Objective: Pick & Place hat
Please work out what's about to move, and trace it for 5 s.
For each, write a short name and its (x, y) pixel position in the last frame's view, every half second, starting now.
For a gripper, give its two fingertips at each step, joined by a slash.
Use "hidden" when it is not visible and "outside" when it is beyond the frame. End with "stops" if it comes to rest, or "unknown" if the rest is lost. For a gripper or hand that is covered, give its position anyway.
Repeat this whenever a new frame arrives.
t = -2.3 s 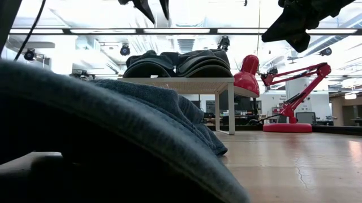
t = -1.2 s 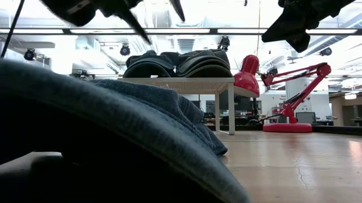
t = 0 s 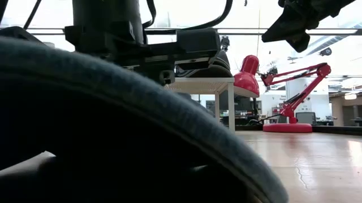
blue denim cap: (124, 127) (106, 125) (93, 127) (111, 29) hidden (153, 21) (152, 34) (153, 43) (152, 38) (153, 46) (153, 51)
robot's left gripper: (95, 145)/(142, 136) (86, 163)/(106, 161) (84, 128)/(85, 128) outside outside (151, 10)/(151, 10) (150, 25)/(150, 25) (151, 35)/(151, 35) (150, 30)/(150, 29) (152, 40)/(152, 40) (148, 41)/(153, 39)

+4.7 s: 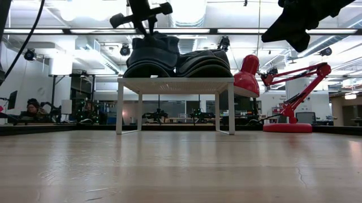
robot's left gripper: (151, 40)/(152, 40) (147, 41)/(155, 37) (141, 21)/(151, 15) (136, 4)/outside (122, 7)/outside (104, 21)/(103, 4) (95, 25)/(91, 9) (94, 29)/(89, 14) (88, 42)/(83, 29) (89, 54)/(86, 43) (89, 55)/(86, 44)
robot's right gripper: (262, 39)/(262, 40) (262, 39)/(262, 40) (262, 39)/(262, 40) (262, 39)/(262, 40) (264, 36)/(264, 37) (266, 26)/(266, 27) (272, 19)/(272, 20) (283, 19)/(283, 21) (295, 31)/(294, 32) (294, 47)/(294, 48) (294, 61)/(294, 62)

